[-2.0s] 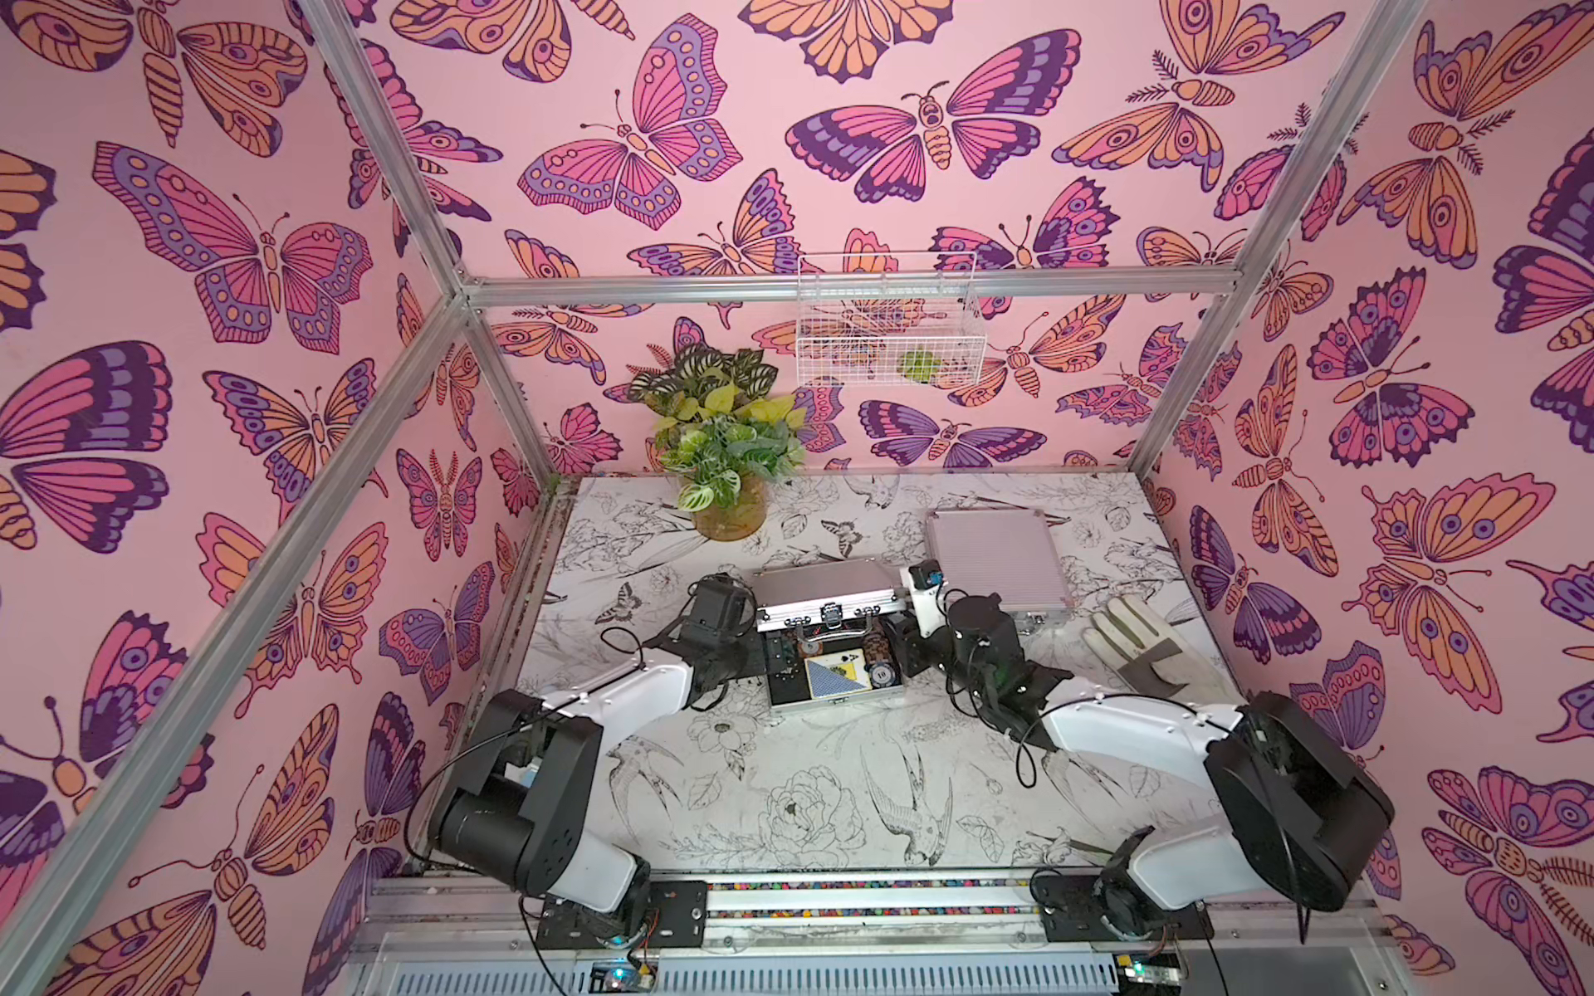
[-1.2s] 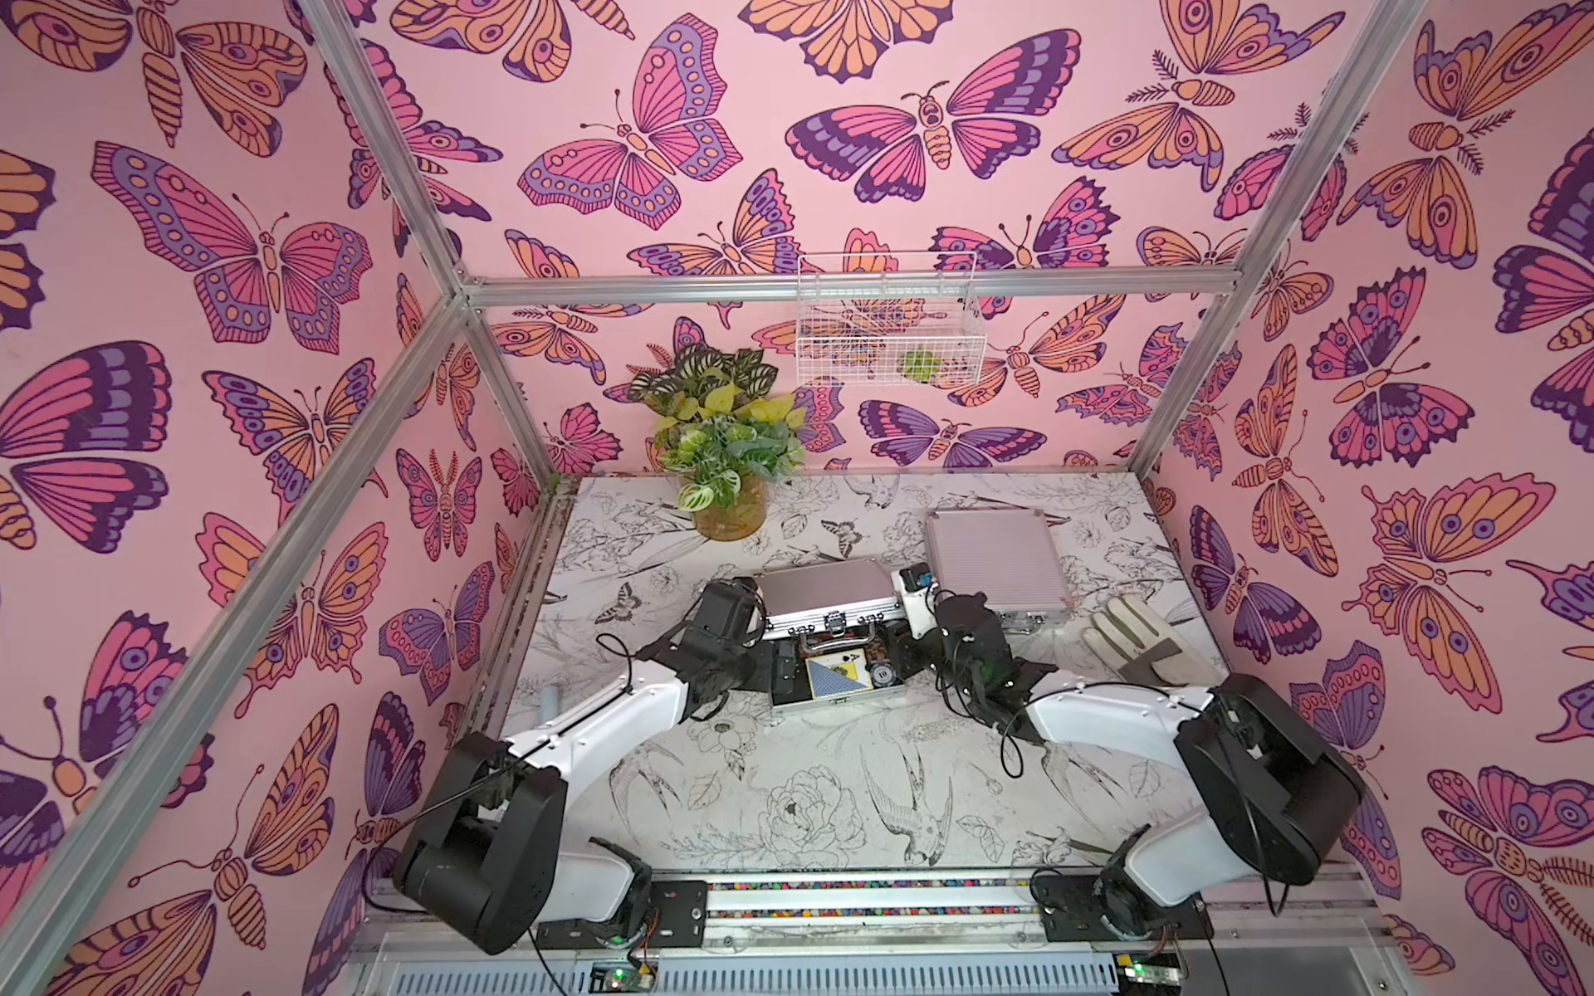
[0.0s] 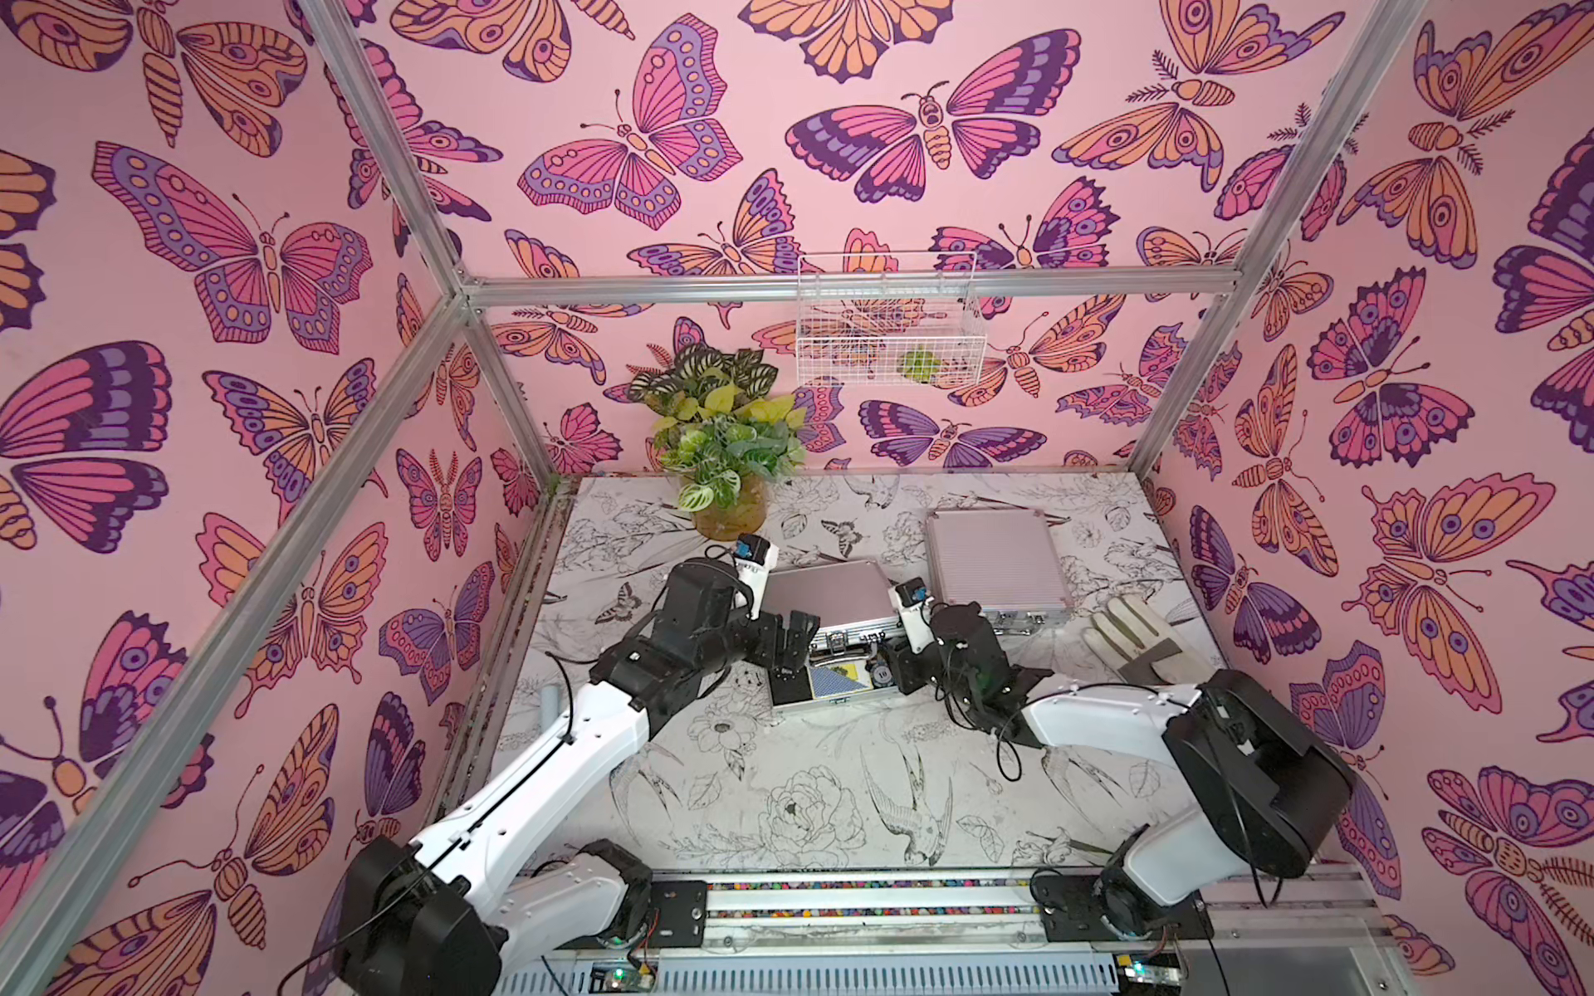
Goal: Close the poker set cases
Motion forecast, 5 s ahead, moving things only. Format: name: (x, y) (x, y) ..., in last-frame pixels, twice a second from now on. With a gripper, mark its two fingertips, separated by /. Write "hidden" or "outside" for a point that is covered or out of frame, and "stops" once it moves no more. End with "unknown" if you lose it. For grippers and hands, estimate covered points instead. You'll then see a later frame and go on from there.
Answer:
robot's left gripper: (758, 604)/(817, 622) (775, 603)/(832, 617) (777, 614)/(833, 627) (783, 616)/(839, 628) (789, 609)/(844, 620) (792, 605)/(848, 615) (789, 614)/(845, 624) stops
robot's right gripper: (875, 641)/(895, 631) (879, 662)/(898, 651) (890, 680)/(909, 669) (893, 686)/(913, 675) (890, 709)/(907, 696) (864, 717)/(880, 702) (875, 696)/(890, 688) (873, 702)/(890, 694) (872, 697)/(886, 691) (869, 689)/(883, 684) (866, 680)/(875, 677)

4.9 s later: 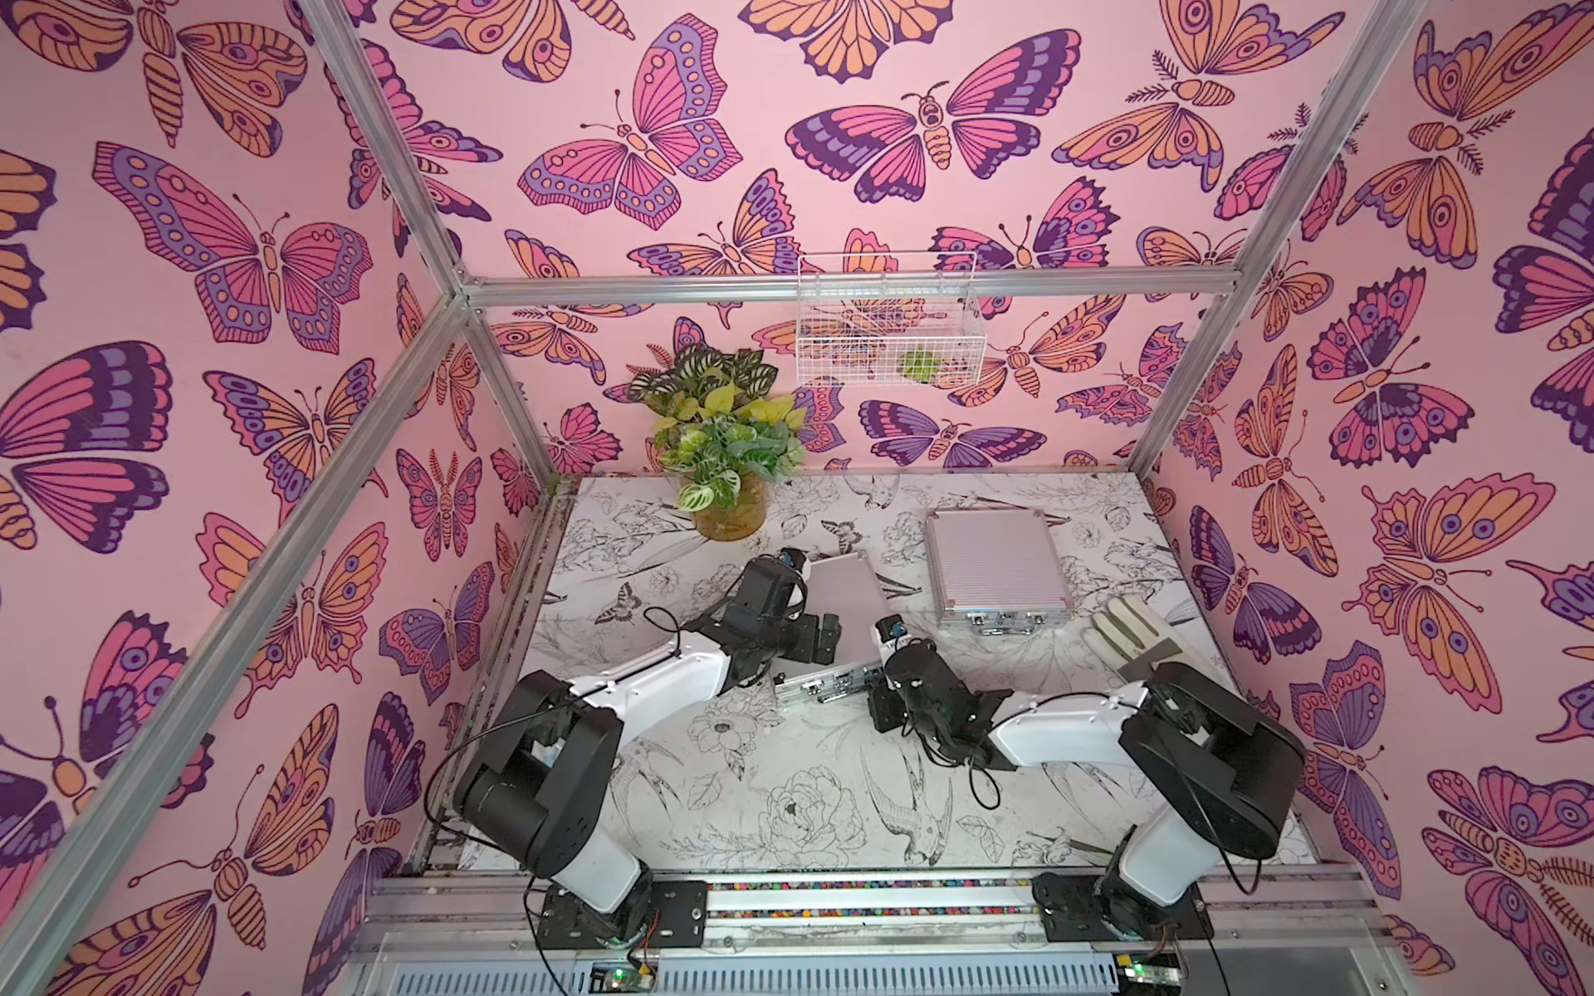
robot's right gripper: (867, 681)/(876, 678) (865, 673)/(874, 670) (866, 668)/(875, 665) (876, 700)/(876, 700) (873, 712)/(883, 708) (871, 686)/(887, 669) (867, 710)/(875, 682) (853, 714)/(856, 684) stops

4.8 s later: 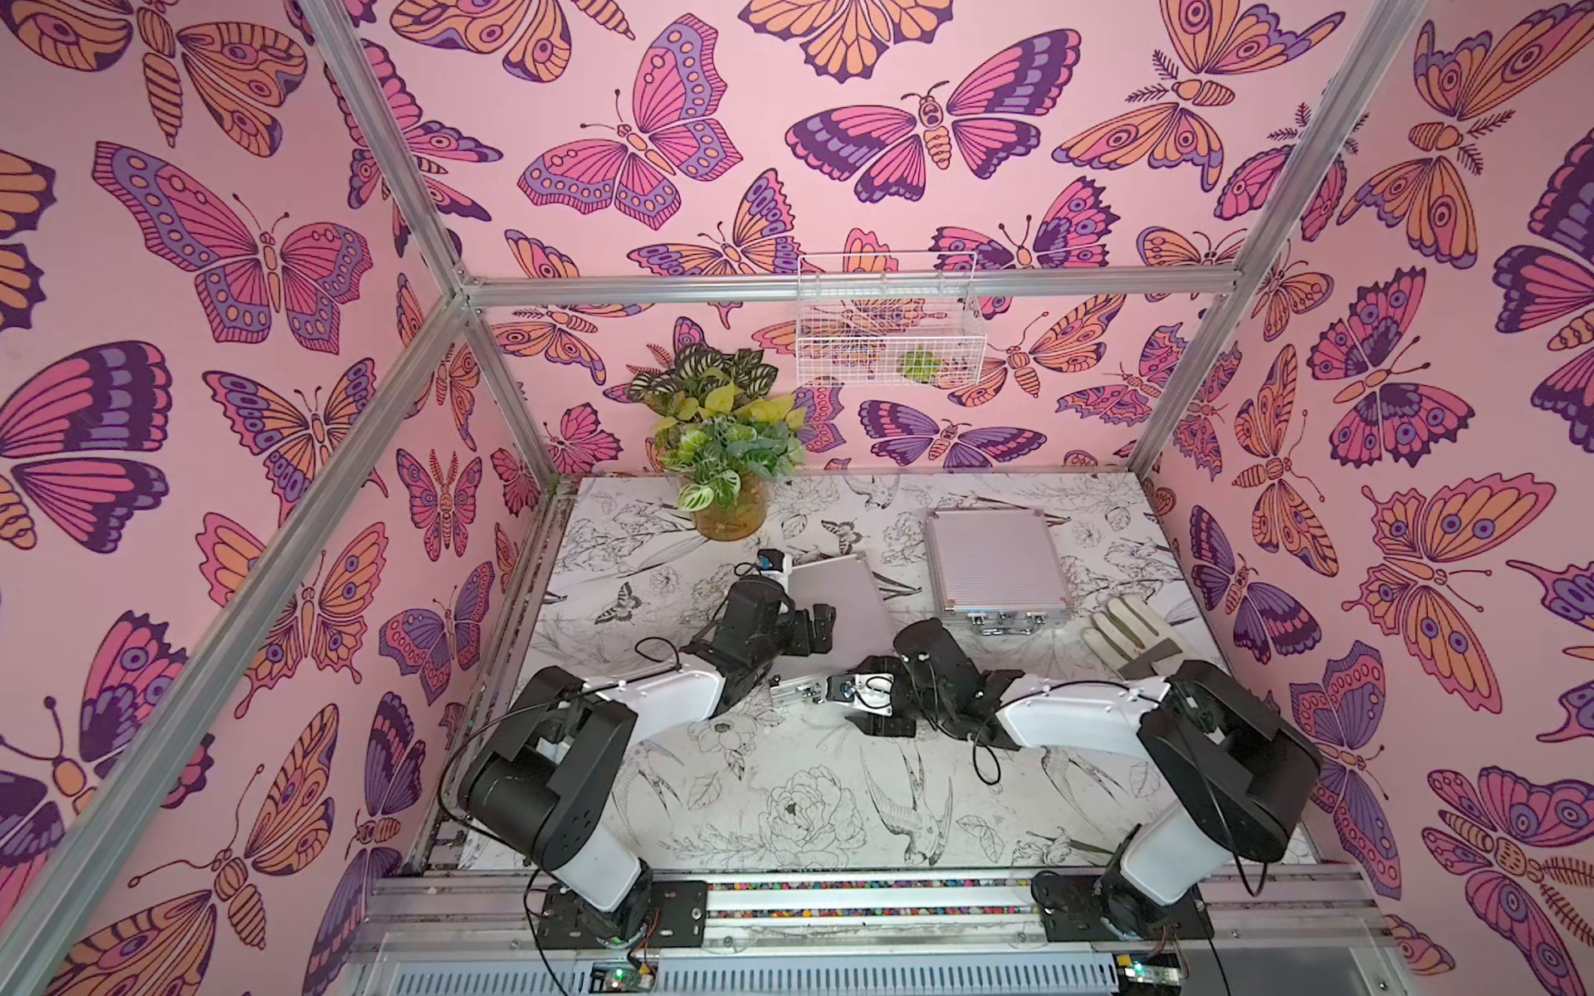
robot's left gripper: (780, 612)/(834, 614) (780, 612)/(834, 614) (780, 612)/(834, 614) (779, 612)/(834, 614) (777, 615)/(831, 617) (775, 616)/(830, 618) (774, 617)/(828, 619) (771, 616)/(825, 618) (769, 615)/(823, 617) (750, 615)/(807, 618) (668, 607)/(732, 603)
robot's right gripper: (847, 716)/(850, 676) (843, 701)/(847, 661) (841, 707)/(843, 667) (834, 701)/(836, 661) (829, 691)/(832, 653) (829, 687)/(828, 657) (826, 678)/(824, 661) (820, 670)/(819, 664) (824, 668)/(822, 647) (868, 608)/(886, 575) (969, 612)/(1026, 587)

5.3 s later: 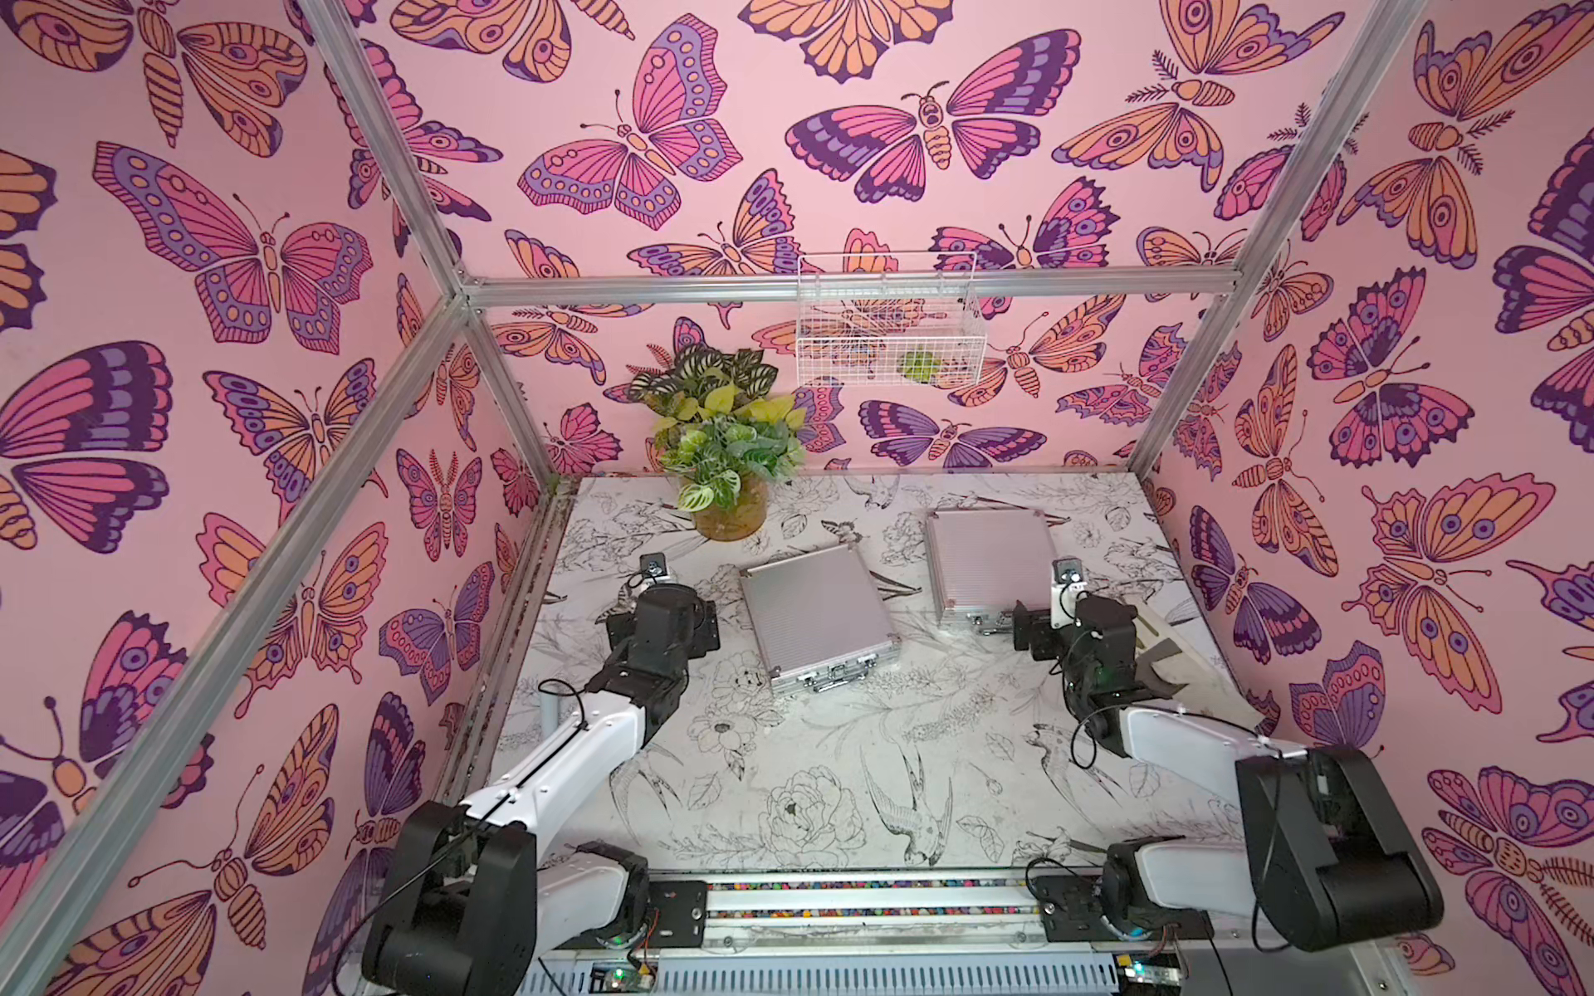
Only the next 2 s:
robot's left gripper: (632, 616)/(697, 606) (602, 616)/(668, 604) (598, 618)/(660, 607) (600, 626)/(662, 616) (618, 611)/(678, 607)

